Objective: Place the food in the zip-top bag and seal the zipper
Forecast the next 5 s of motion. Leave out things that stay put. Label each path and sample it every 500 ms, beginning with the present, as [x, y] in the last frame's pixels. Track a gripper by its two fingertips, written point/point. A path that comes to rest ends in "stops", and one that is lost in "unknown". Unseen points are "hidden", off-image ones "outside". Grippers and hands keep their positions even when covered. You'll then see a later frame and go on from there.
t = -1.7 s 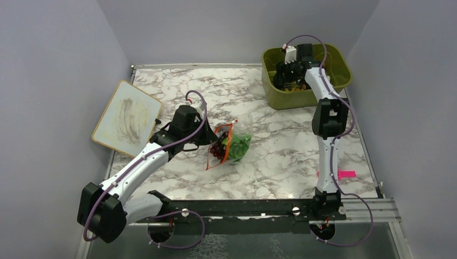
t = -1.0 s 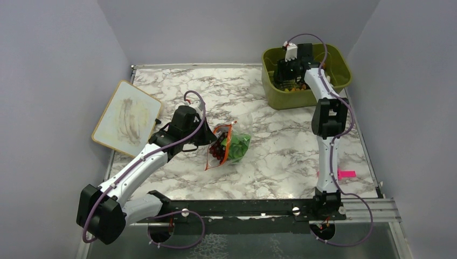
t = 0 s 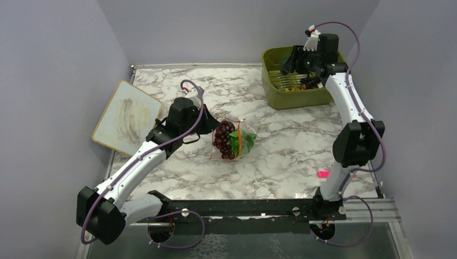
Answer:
clear zip-top bag with orange zipper: [233, 140] [233, 140] [232, 138] [229, 138] [230, 137] [233, 136] [233, 133] [230, 132] stops
dark green avocado: [286, 64] [274, 82] [261, 104] [240, 125] [230, 132] [232, 129] [234, 125] [233, 123] [232, 122] [231, 125] [231, 128]
bunch of red grapes: [224, 140] [224, 139] [221, 138] [220, 139] [221, 140] [225, 139] [220, 137] [212, 135] stops
green lettuce: [242, 142] [241, 145] [238, 144] [236, 144] [237, 145] [241, 143] [243, 137] [242, 132] [240, 131] [240, 133] [241, 135]
robot's right gripper: [282, 68]/[291, 68] [272, 88]/[281, 86] [265, 110]/[270, 106] [241, 134]/[245, 128] [230, 140]/[236, 136] [233, 132]/[241, 128] [233, 130]/[242, 127] [231, 126]/[240, 123] [227, 124]/[237, 121] [231, 124]/[238, 121] [242, 132]/[253, 124]

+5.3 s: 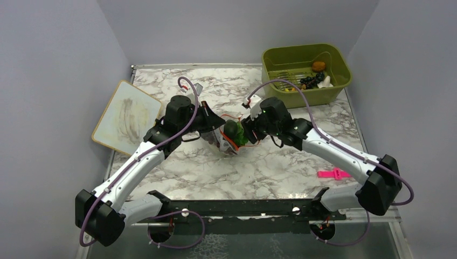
clear zip-top bag with orange zipper: [229, 134] [231, 131] [231, 130] [231, 135] [230, 139] [229, 142] [228, 145] stops
dark green avocado: [231, 129] [227, 123] [223, 123] [224, 127] [228, 131] [226, 133] [224, 136] stops
bunch of red grapes: [212, 137] [219, 136] [223, 138] [223, 141] [223, 145] [222, 149] [220, 153] stops
green lettuce: [241, 135] [240, 131] [237, 132] [238, 139] [238, 145] [237, 147] [235, 149] stops
robot's left gripper: [225, 121]/[225, 121] [221, 116]/[221, 116] [215, 115]/[215, 115] [217, 119]/[217, 119] [222, 121]/[222, 121] [221, 124]/[221, 124] [216, 130]/[216, 130] [214, 129]/[214, 129] [215, 127]/[215, 127] stops
robot's right gripper: [244, 134]/[253, 126] [248, 120]/[249, 119] [246, 124]/[247, 124] [244, 126]/[250, 122] [245, 104]/[257, 97] [268, 76]/[281, 73] [295, 67]/[307, 68] [307, 57]/[322, 61] [304, 67]/[323, 69] [309, 68]/[326, 69] [311, 65]/[324, 66]

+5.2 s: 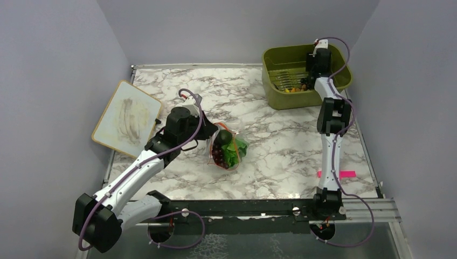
orange-brown round fruit: hidden hidden hidden [291, 70] [281, 82] [265, 101] [247, 119] [229, 137] [225, 144] [225, 148] [225, 151]
bunch of red grapes: [219, 155] [218, 155] [218, 155] [216, 152] [215, 149] [215, 148] [216, 149] [217, 150] [218, 149] stops
robot's right gripper: [311, 65]/[323, 65] [305, 66]/[316, 66] [303, 60]/[314, 61] [294, 63]/[305, 64] [282, 73]/[293, 73] [261, 104]/[270, 99] [234, 133]/[240, 125] [219, 149]/[225, 139] [220, 145]/[228, 135] [221, 147]/[231, 135] [227, 142]/[233, 136]

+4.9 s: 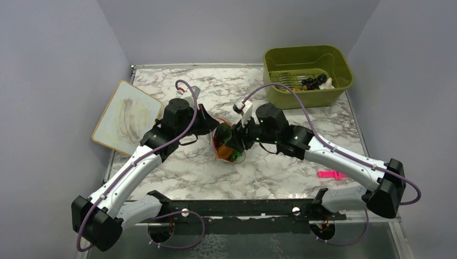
dark green avocado: [224, 132] [225, 132] [226, 133] [227, 133] [228, 134] [228, 134] [226, 135] [223, 137] [223, 137] [225, 134] [226, 122]
orange-brown round fruit: [225, 151] [225, 152] [226, 152] [228, 152] [230, 152] [229, 153] [226, 155] [222, 158] [225, 159] [226, 154] [222, 137]
bunch of red grapes: [218, 145] [219, 145] [220, 145] [221, 145] [223, 145] [223, 146] [220, 147] [216, 148] hidden hidden [216, 124]
green lettuce: [235, 150] [236, 149] [237, 148] [238, 146] [239, 145] [239, 146] [237, 146] [235, 146] [236, 144] [237, 141] [234, 140]
robot's left gripper: [219, 122]/[219, 122] [219, 122]/[219, 122] [222, 125]/[222, 125] [223, 126]/[223, 126] [225, 128]/[225, 128] [225, 128]/[225, 128] [225, 128]/[225, 128] [209, 125]/[220, 131] [208, 148]/[219, 152] [208, 161]/[220, 163] [212, 143]/[212, 143]
robot's right gripper: [226, 144]/[232, 136] [235, 139]/[241, 133] [246, 131]/[251, 119] [248, 151]/[246, 136] [245, 141]/[244, 126] [245, 137]/[244, 124] [242, 133]/[242, 130] [239, 128]/[239, 127] [235, 125]/[235, 123] [239, 122]/[239, 121] [247, 123]/[247, 121]

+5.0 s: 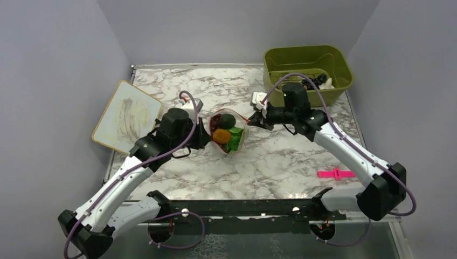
clear zip-top bag with orange zipper: [228, 132] [273, 151] [233, 148] [235, 149] [246, 152] [240, 146] [240, 148] [229, 153] [228, 155] [229, 157] [238, 160]
dark green avocado: [226, 121] hidden [236, 137] [237, 138] [242, 142] [235, 134] [238, 137] [232, 144] stops
orange-brown round fruit: [221, 136] [250, 146] [216, 152] [214, 149] [227, 160] [226, 149] hidden hidden hidden hidden [218, 151]
bunch of red grapes: [216, 124] hidden [222, 147] [224, 146] hidden hidden hidden hidden hidden hidden hidden
green lettuce: [234, 140] [272, 159] [243, 155] [240, 158] [254, 157] [246, 152] [238, 157] [228, 159] [226, 161] [226, 163] [235, 166]
robot's left gripper: [212, 138]/[212, 138] [209, 127]/[213, 129] [209, 125]/[219, 131] [218, 136]/[226, 147] [230, 128]/[233, 153] [237, 132]/[239, 149] [234, 138]/[234, 138] [230, 140]/[230, 140] [230, 140]/[230, 140] [227, 141]/[228, 143] [225, 125]/[230, 144]
robot's right gripper: [248, 122]/[248, 120] [259, 132]/[259, 131] [256, 136]/[256, 135] [253, 137]/[253, 135] [245, 131]/[245, 129] [243, 126]/[243, 124] [245, 132]/[244, 129] [247, 146]/[247, 134] [240, 145]/[240, 129] [238, 140]/[238, 139] [241, 138]/[241, 136]

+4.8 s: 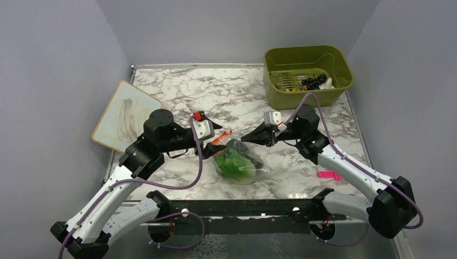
clear zip-top bag with orange zipper: [238, 160] [237, 160] [237, 160] [236, 160] [236, 160] [236, 160] [234, 159] [231, 162] [229, 166] stops
dark green avocado: [235, 146] [234, 143] [233, 143] [233, 143] [232, 143] [231, 144] [227, 148] [223, 150] [226, 155] hidden hidden
orange-brown round fruit: [219, 152] [216, 149] [216, 149] [216, 149] [216, 149] [216, 150] [212, 155] [209, 161] [206, 165] [204, 167] [202, 168]
robot's left gripper: [223, 128]/[228, 146] [225, 124]/[231, 139] [209, 120]/[217, 128] [197, 124]/[206, 126] [197, 132]/[205, 133] [195, 133]/[203, 133] [194, 123]/[202, 125] [214, 129]/[218, 142] [221, 135]/[223, 148] [233, 149]/[234, 157] [233, 153]/[233, 153]
robot's right gripper: [241, 139]/[241, 138] [240, 134]/[241, 127] [221, 135]/[226, 125] [219, 134]/[226, 125] [220, 133]/[225, 126] [221, 132]/[222, 131] [226, 136]/[226, 134] [231, 145]/[231, 144] [230, 146]/[230, 145] [229, 147]/[229, 146] [233, 154]/[232, 143]

